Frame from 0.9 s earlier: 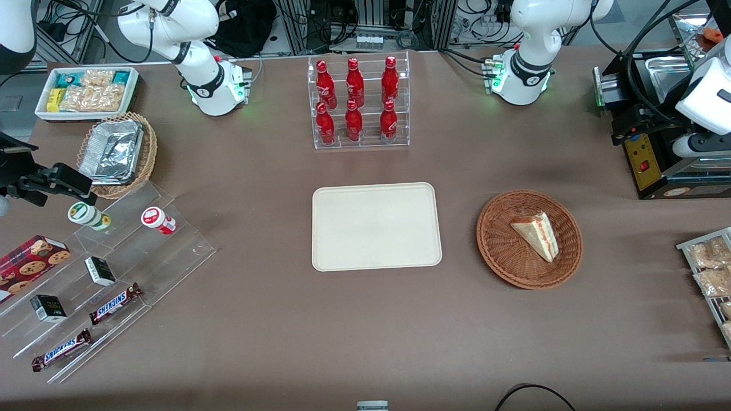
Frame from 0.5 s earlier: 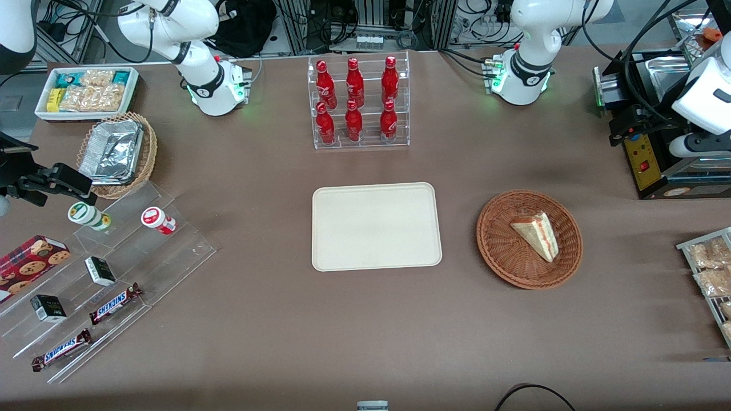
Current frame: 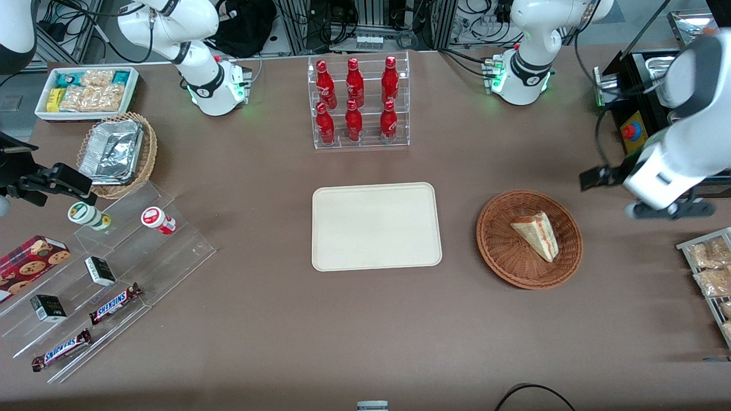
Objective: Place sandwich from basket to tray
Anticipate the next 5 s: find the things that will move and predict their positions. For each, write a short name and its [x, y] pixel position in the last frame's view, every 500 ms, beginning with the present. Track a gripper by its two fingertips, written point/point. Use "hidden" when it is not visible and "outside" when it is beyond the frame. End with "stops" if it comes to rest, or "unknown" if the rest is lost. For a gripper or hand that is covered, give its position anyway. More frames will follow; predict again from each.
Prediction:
triangular sandwich: [538, 235] [538, 235] [538, 235] [538, 235] [537, 238] [543, 228] [501, 215] [425, 216] [386, 221] [377, 223] [376, 223]
gripper: [583, 187]/[626, 185] [546, 225]/[577, 215] [538, 225]/[564, 210] [522, 234]/[546, 219] [526, 235]/[541, 226] [537, 224]/[544, 220] [497, 204]/[503, 202] [413, 195]/[418, 195] [378, 208]/[383, 208] [372, 211]/[377, 211] [366, 210]/[389, 210]

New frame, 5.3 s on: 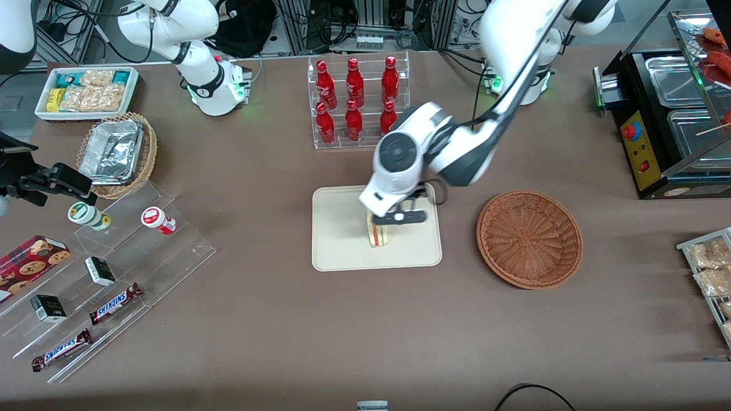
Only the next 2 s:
gripper: [382, 200]/[415, 197] [475, 191]/[513, 178] [564, 157]/[608, 146] [607, 124]/[655, 120] [609, 137]/[658, 135]

